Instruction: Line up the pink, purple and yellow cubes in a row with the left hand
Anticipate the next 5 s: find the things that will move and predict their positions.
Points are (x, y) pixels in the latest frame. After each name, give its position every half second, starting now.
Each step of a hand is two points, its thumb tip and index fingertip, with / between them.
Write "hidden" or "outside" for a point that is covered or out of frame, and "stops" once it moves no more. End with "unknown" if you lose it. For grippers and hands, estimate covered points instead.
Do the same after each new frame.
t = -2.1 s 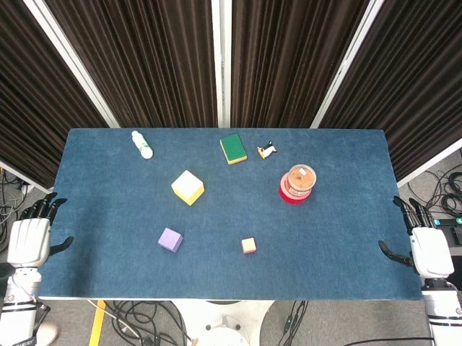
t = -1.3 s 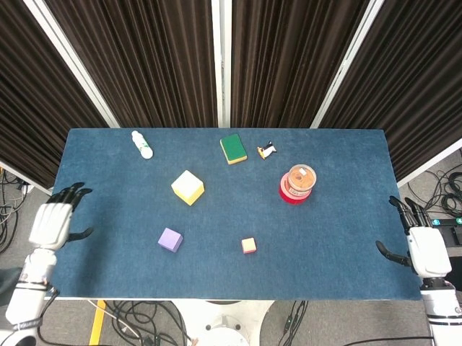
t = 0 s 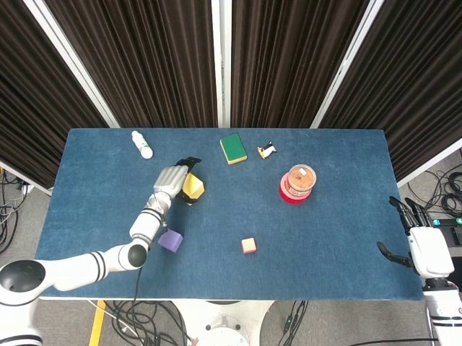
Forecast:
yellow cube: (188, 187) (188, 187) (191, 189) (213, 201) (220, 211) stops
purple cube: (170, 240) (170, 240) (170, 240) (170, 240) (170, 240) (170, 240) (170, 240) (170, 240) (170, 240) (172, 221) (185, 204)
left robot hand: (196, 200)/(201, 160) (193, 201)/(198, 162) (198, 200)/(201, 171) (214, 215)/(227, 188) (216, 224)/(236, 201) (206, 224)/(228, 196) (177, 234)/(193, 202) (166, 252)/(186, 223) (166, 252)/(180, 229) (170, 231)/(177, 210) (184, 212)/(188, 192)

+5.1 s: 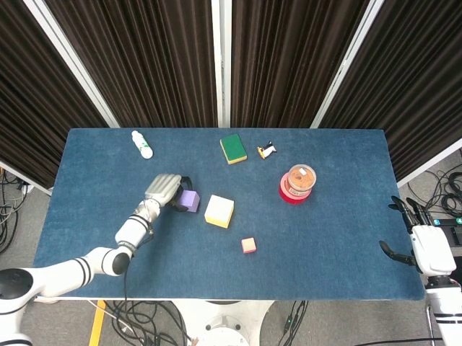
yellow cube: (219, 211) (219, 211) (224, 213) (224, 213) (224, 213) (224, 213) (224, 213) (226, 213) (228, 213) stops
purple cube: (188, 201) (199, 207) (205, 212) (206, 213) (205, 213) (205, 213) (205, 213) (206, 213) (208, 213) stops
left robot hand: (187, 209)/(191, 189) (199, 216)/(203, 195) (205, 220)/(208, 200) (206, 221)/(210, 200) (206, 221)/(214, 193) (198, 224)/(209, 187) (186, 216)/(196, 178) (191, 215)/(204, 177) (196, 215)/(212, 177) (196, 222)/(213, 188) (208, 241)/(228, 216)

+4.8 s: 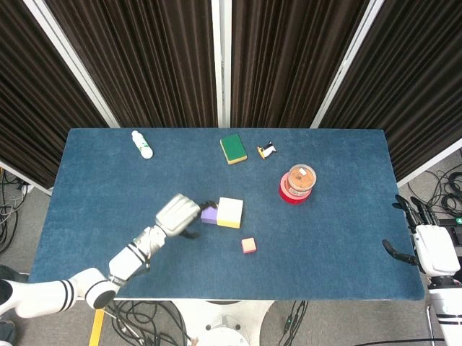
pink cube: (248, 246) (248, 246) (248, 246) (247, 246) (235, 243) (189, 221) (178, 210) (186, 209) (193, 212) (196, 213) (198, 213)
left robot hand: (198, 236)/(217, 207) (223, 250)/(245, 230) (237, 251)/(259, 237) (241, 250)/(262, 237) (228, 247)/(247, 234) (182, 228)/(193, 209) (175, 218)/(178, 201) (183, 216)/(185, 200) (192, 219)/(193, 203) (195, 219)/(197, 204) (196, 220)/(199, 204)
right robot hand: (383, 241)/(393, 205) (386, 242)/(396, 206) (388, 242)/(398, 206) (390, 241)/(400, 205) (388, 241)/(398, 205) (383, 241)/(392, 205) (365, 247)/(367, 203) (362, 250)/(364, 205) (366, 250)/(370, 205) (369, 250)/(372, 205) (371, 250)/(374, 205)

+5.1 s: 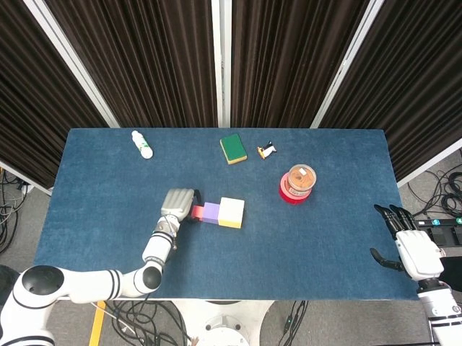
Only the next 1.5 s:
left robot hand: (196, 220)/(199, 204) (182, 218)/(191, 192) (186, 215)/(195, 186) (193, 217)/(202, 185)

